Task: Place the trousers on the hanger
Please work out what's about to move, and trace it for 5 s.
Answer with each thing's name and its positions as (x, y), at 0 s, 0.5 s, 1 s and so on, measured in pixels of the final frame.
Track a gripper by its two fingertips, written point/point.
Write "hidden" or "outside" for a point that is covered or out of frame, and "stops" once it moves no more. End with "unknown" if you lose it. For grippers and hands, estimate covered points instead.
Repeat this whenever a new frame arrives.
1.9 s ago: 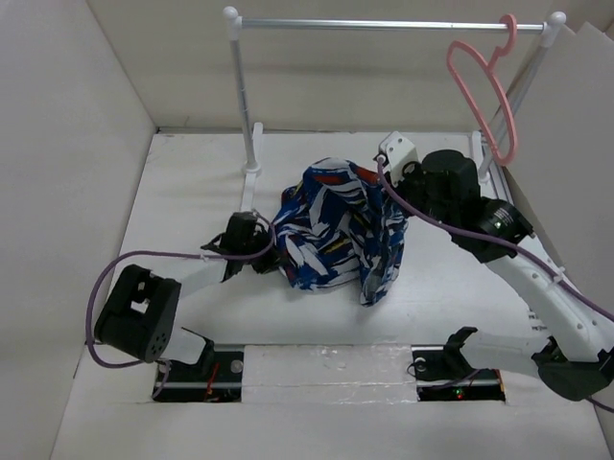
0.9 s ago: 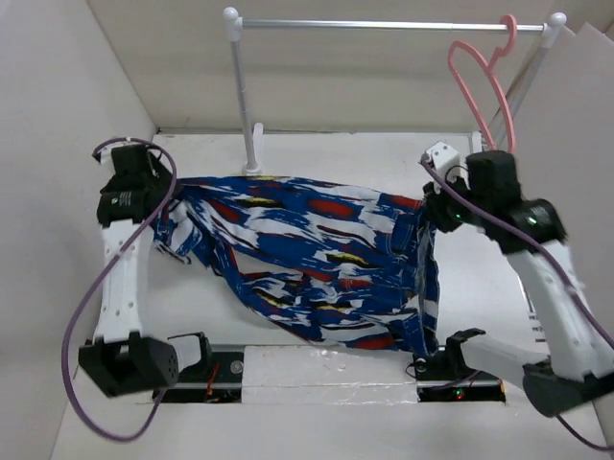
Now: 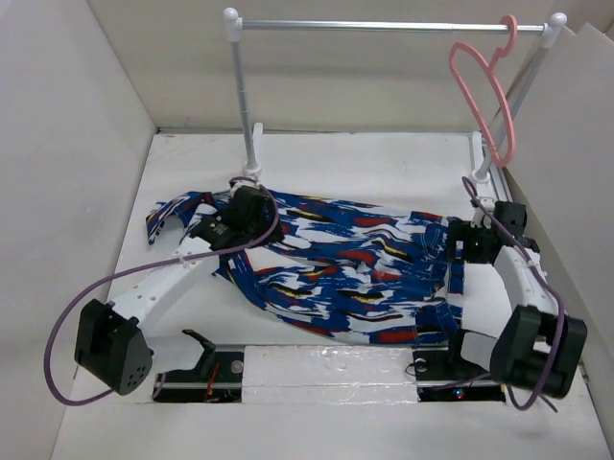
blue patterned trousers: (338, 263) (342, 261) (363, 253) (370, 251) (370, 251) (365, 253) (363, 254) (363, 254) (363, 254) (364, 252) (372, 245)
robot's left gripper: (256, 237)/(280, 232) (271, 239)/(297, 235) (235, 241)/(266, 229) (177, 258)/(194, 236) (206, 247)/(207, 245) (157, 253)/(170, 226) (172, 260)/(187, 239) (182, 255)/(197, 239) (183, 243)/(197, 227) (190, 240)/(192, 238) (176, 171)/(178, 169)
robot's right gripper: (445, 254)/(473, 256) (452, 258)/(453, 258) (489, 211)/(511, 219) (401, 255)/(401, 255) (346, 308)/(356, 294) (345, 307)/(356, 291) (351, 285)/(351, 285) (344, 293)/(345, 289) (342, 297)/(343, 293) (346, 290)/(348, 286) (357, 273)/(363, 262)

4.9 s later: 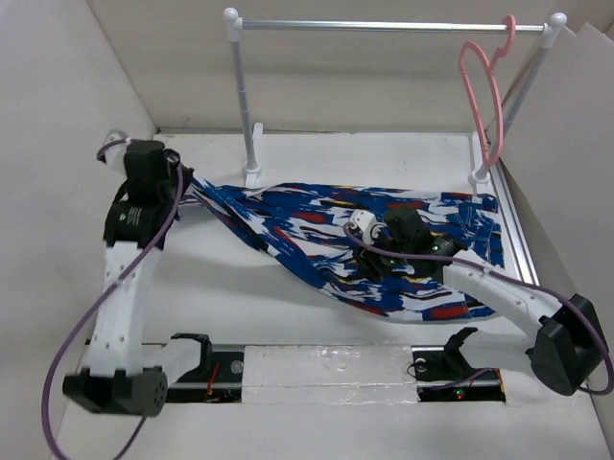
blue patterned trousers: (372, 243) (368, 253) (367, 252) (366, 251) (365, 253) (356, 261) (350, 264) (348, 262) (347, 262) (347, 261) (342, 262)
robot's left gripper: (184, 170)/(186, 167) (182, 281)/(182, 278) (149, 259)/(150, 256) (149, 249)/(150, 246) (148, 233)/(149, 230) (123, 262)/(129, 244) (148, 252)/(160, 232) (180, 241)/(196, 217) (175, 234)/(183, 209) (177, 200)/(178, 198) (165, 187)/(166, 184)
robot's right gripper: (356, 274)/(362, 263) (359, 293)/(368, 277) (345, 312)/(349, 297) (327, 313)/(330, 302) (337, 317)/(337, 315) (335, 321)/(336, 306) (283, 284)/(286, 272) (282, 270)/(287, 261) (308, 268)/(314, 251) (314, 290)/(320, 274) (323, 281)/(329, 265)

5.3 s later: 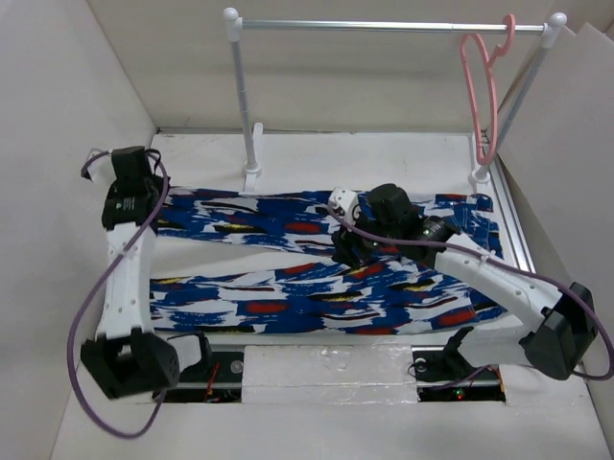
blue patterned trousers: (338, 263) (338, 263) (338, 263) (338, 261) (338, 257) (338, 256) (338, 256) (338, 256) (346, 255) stops
robot's left gripper: (160, 188)/(162, 185) (160, 192)/(174, 172) (171, 186)/(173, 184) (167, 178)/(170, 175) (166, 207)/(177, 195) (156, 263)/(162, 251) (136, 304)/(137, 289) (143, 290)/(143, 287) (161, 219)/(162, 216) (212, 231)/(214, 229) (197, 227)/(199, 225)
robot's right gripper: (332, 258)/(340, 243) (339, 248)/(344, 241) (276, 275)/(280, 263) (216, 289)/(220, 278) (211, 261)/(212, 259) (243, 255)/(243, 255) (327, 288)/(329, 282) (345, 277)/(349, 270) (410, 256)/(424, 257) (472, 268)/(484, 277) (475, 261)/(486, 268)

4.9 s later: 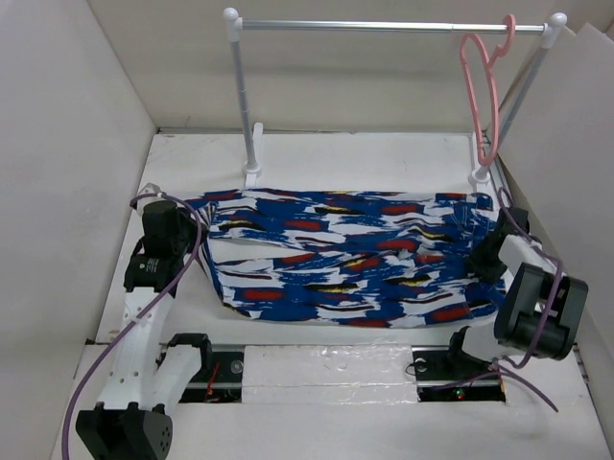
blue patterned trousers: (349, 254) (350, 252) (351, 250) (350, 250) (353, 245) (349, 231) (341, 216) stops
robot's left gripper: (202, 226)/(204, 225) (194, 233)/(197, 231) (196, 230)/(198, 228) (185, 233)/(188, 231) (162, 228)/(164, 225) (166, 221)/(168, 219) (158, 198)/(159, 197) (154, 187)/(172, 171) (155, 231)/(171, 211) (179, 235)/(190, 219) (178, 230)/(179, 229)
robot's right gripper: (471, 270)/(481, 278) (497, 234)/(511, 243) (509, 294)/(519, 307) (504, 287)/(512, 297) (520, 281)/(520, 281) (520, 221)/(520, 221) (498, 188)/(498, 188) (490, 175)/(505, 185) (490, 197)/(492, 198) (473, 231)/(485, 246) (482, 234)/(482, 234)

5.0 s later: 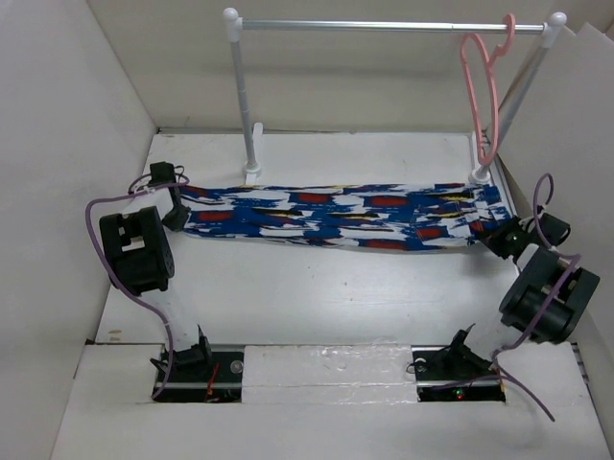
blue patterned trousers: (341, 216) (341, 249) (333, 249) (325, 249) (319, 249) (325, 246) (322, 245) (291, 242) (263, 257) stops
robot's left gripper: (178, 230)/(180, 228) (157, 266)/(166, 257) (230, 219)/(238, 213) (289, 243)/(292, 242) (303, 273)/(306, 273) (336, 289)/(339, 289) (364, 272)/(366, 272) (165, 134)/(168, 132) (146, 183)/(158, 171) (216, 241)/(226, 234) (172, 259)/(177, 249)
robot's right gripper: (480, 235)/(480, 235) (489, 256)/(502, 272) (496, 262)/(509, 285) (491, 258)/(491, 258) (473, 209)/(473, 209) (465, 177)/(465, 177) (415, 160)/(415, 160) (259, 160)/(259, 160) (221, 281)/(232, 270) (324, 255)/(324, 255) (347, 275)/(349, 274)

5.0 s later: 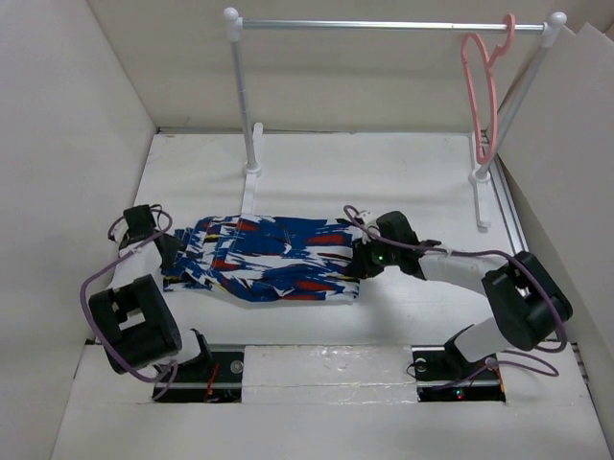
pink plastic hanger: (484, 93) (484, 93) (484, 93) (484, 93) (485, 92) (492, 91) (490, 96) (432, 172) (390, 226) (379, 238) (364, 249)
robot's left gripper: (174, 258)/(179, 248) (294, 244)/(296, 243) (308, 278)/(311, 277) (332, 240)/(337, 240) (321, 250)/(336, 250) (322, 253)/(330, 253) (337, 213)/(355, 214) (371, 188)/(391, 189) (377, 216)/(395, 216) (384, 230)/(387, 229) (355, 254)/(358, 253)
robot's right gripper: (347, 273)/(350, 271) (341, 232)/(341, 232) (336, 224)/(341, 222) (458, 90)/(478, 83) (482, 123)/(514, 120) (500, 122)/(500, 122) (517, 120)/(517, 120) (436, 211)/(436, 211) (398, 242)/(398, 242) (383, 260)/(406, 250) (374, 261)/(374, 261)

